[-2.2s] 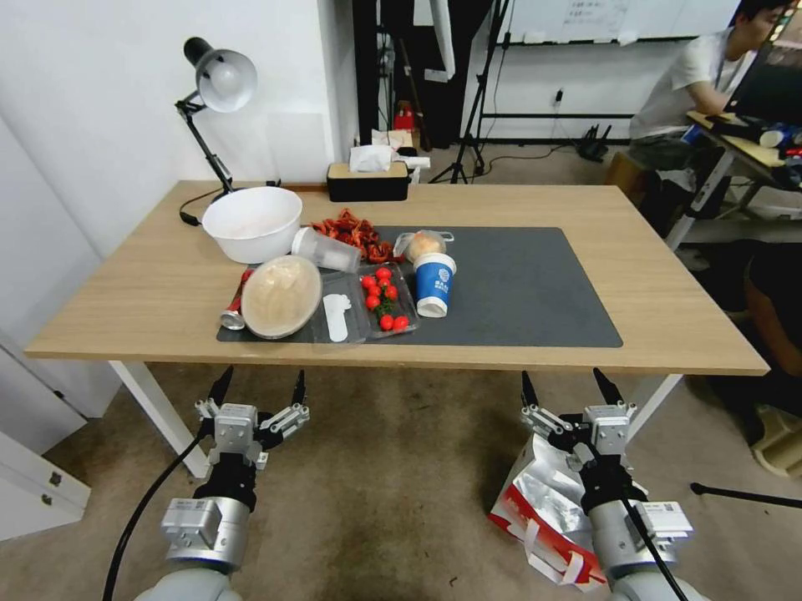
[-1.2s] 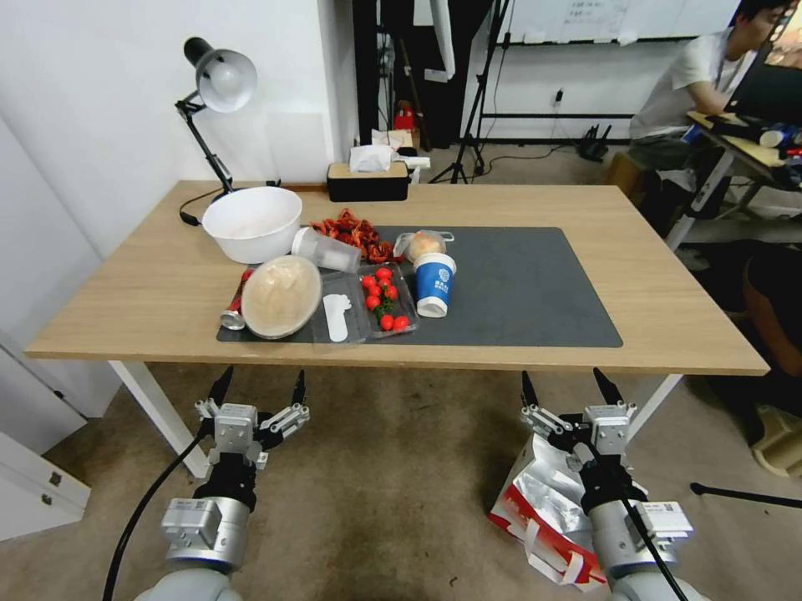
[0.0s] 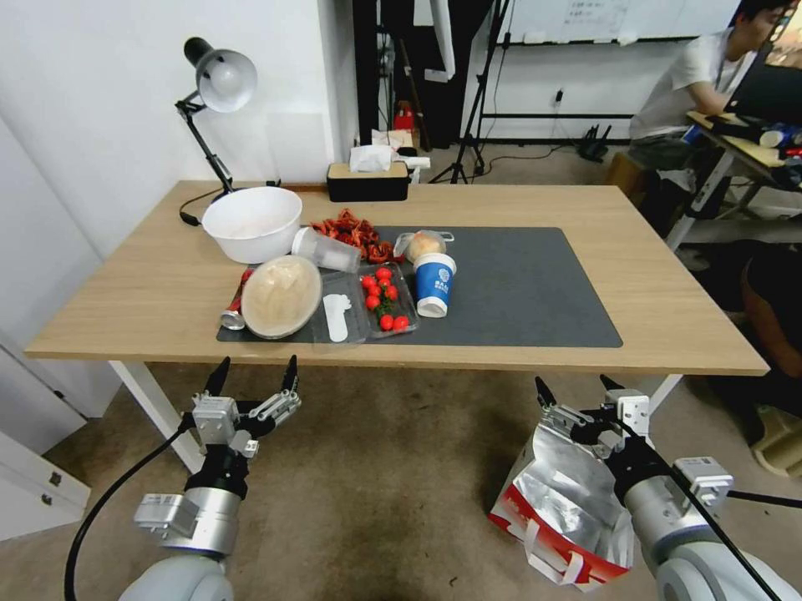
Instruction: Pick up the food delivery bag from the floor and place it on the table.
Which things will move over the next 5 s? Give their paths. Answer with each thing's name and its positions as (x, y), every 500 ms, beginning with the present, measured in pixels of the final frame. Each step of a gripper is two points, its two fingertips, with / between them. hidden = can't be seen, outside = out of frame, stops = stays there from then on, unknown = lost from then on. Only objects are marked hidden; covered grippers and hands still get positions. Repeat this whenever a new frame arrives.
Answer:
red and white delivery bag: (564, 513) (564, 513) (567, 510) (571, 508) (574, 505) (578, 501) (582, 497) (587, 493) (591, 490) (595, 486) (598, 483)
robot's left gripper: (232, 358)/(296, 356) (244, 365)/(305, 362) (258, 376)/(316, 373) (263, 379)/(321, 376) (269, 385)/(325, 381) (270, 384)/(326, 381) (273, 382)/(329, 379) stops
robot's right gripper: (601, 377)/(538, 379) (604, 380)/(540, 382) (608, 382)/(545, 385) (606, 387)/(543, 389) (604, 389)/(541, 392) (606, 393)/(543, 396) (609, 395)/(546, 397) (609, 395)/(545, 396) (604, 397)/(541, 400) stops

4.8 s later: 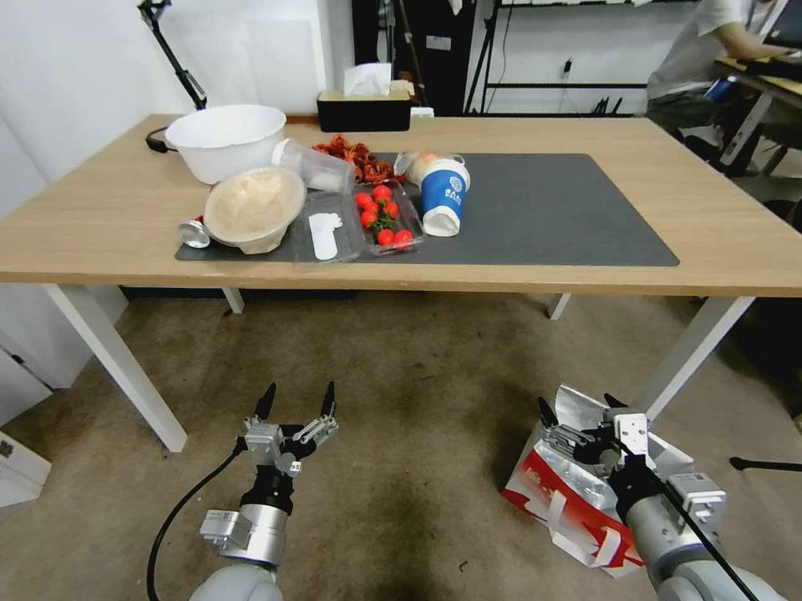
red and white delivery bag: (597, 485) (600, 481) (604, 477) (608, 473) (612, 470) (617, 465) (623, 460) (629, 455) (635, 451) stops
robot's right gripper: (605, 396)/(541, 400) (606, 398)/(541, 402) (606, 401)/(542, 406) (608, 403)/(543, 407) (608, 405)/(544, 410) (607, 404)/(543, 410) (609, 403)/(544, 409) (614, 403)/(548, 409) (617, 401)/(550, 408) (635, 392)/(566, 401) (691, 364)/(625, 384)

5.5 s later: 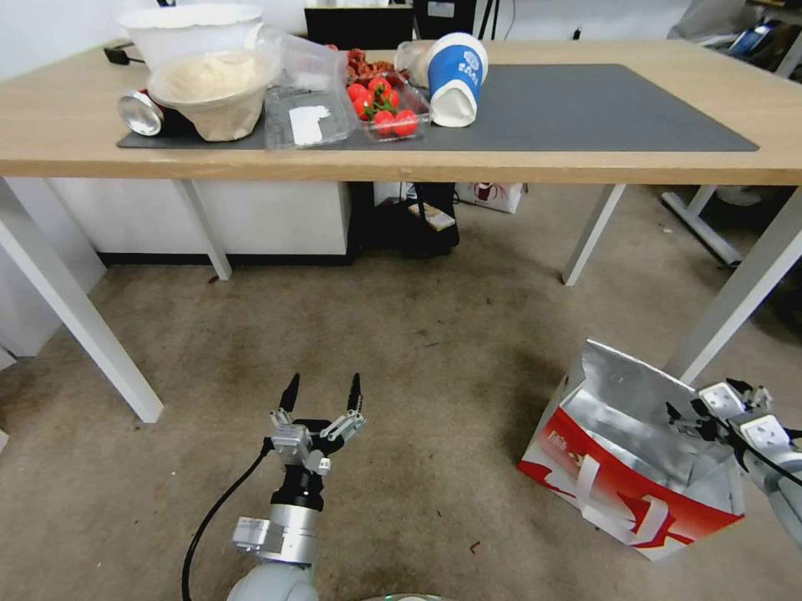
red and white delivery bag: (635, 451) (635, 451) (634, 451) (631, 451) (625, 452) (613, 458) (549, 471) (530, 469) (526, 463) (526, 472) (529, 482)
robot's left gripper: (301, 375)/(358, 375) (318, 374)/(375, 377) (325, 371)/(381, 374) (322, 367)/(378, 372) (312, 359)/(369, 365) (300, 356)/(357, 362) (262, 369)/(322, 370) (249, 370)/(309, 371) (239, 368)/(301, 366) (223, 364)/(288, 358) (218, 366)/(284, 361)
robot's right gripper: (727, 381)/(668, 404) (751, 401)/(690, 419) (746, 406)/(687, 422) (711, 416)/(678, 426) (688, 426)/(687, 426) (664, 417)/(664, 417) (594, 392)/(594, 392) (590, 371)/(590, 371) (583, 372)/(583, 372) (576, 380)/(575, 380) (571, 387)/(571, 387)

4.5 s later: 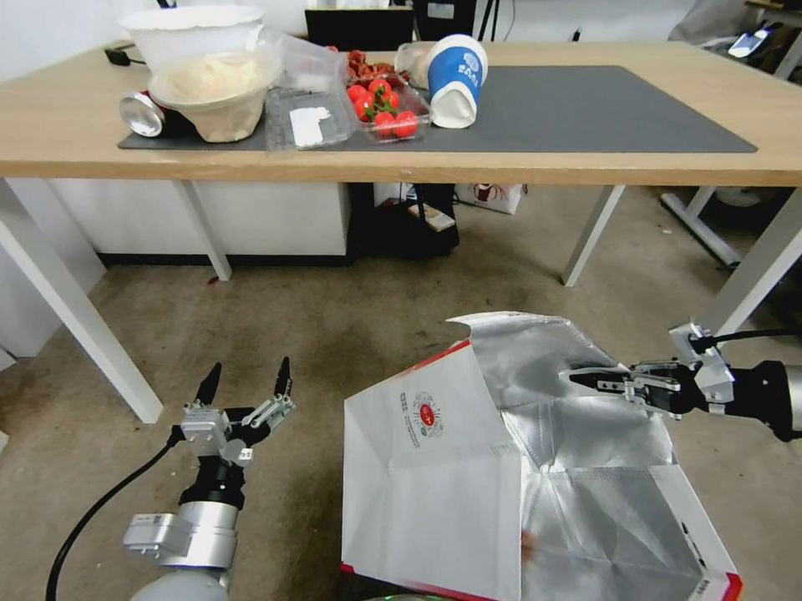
red and white delivery bag: (526, 472) (529, 482) (530, 486) (532, 491) (533, 493) (534, 493) (535, 494) (533, 494) stops

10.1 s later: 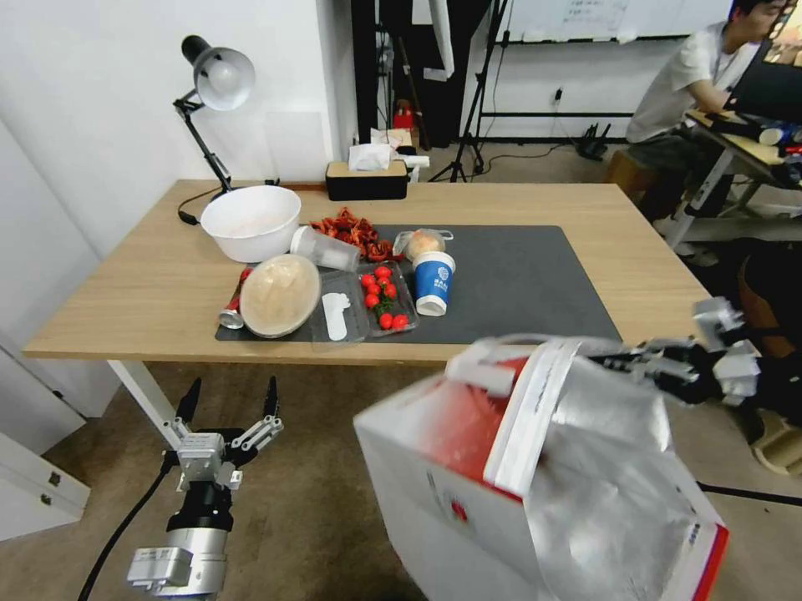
red and white delivery bag: (541, 481) (576, 391) (626, 298) (644, 221) (649, 194) (636, 192) (620, 193) (604, 195) (587, 197) (586, 227) (586, 227)
robot's left gripper: (203, 379)/(275, 378) (203, 378)/(275, 376) (206, 378)/(277, 376) (208, 376)/(277, 374) (226, 371)/(293, 373) (229, 366)/(296, 373) (226, 366)/(293, 375) (234, 370)/(300, 378) (229, 370)/(295, 376) (224, 369)/(291, 373) (219, 360)/(287, 362)
robot's right gripper: (584, 347)/(584, 347) (656, 266)/(656, 266) (725, 182)/(725, 182) (758, 123)/(758, 123) (790, 167)/(790, 167) (776, 173)/(776, 173) (665, 198)/(665, 197) (692, 241)/(692, 240) (671, 241)/(669, 220) (715, 235)/(713, 178) (746, 184)/(734, 132)

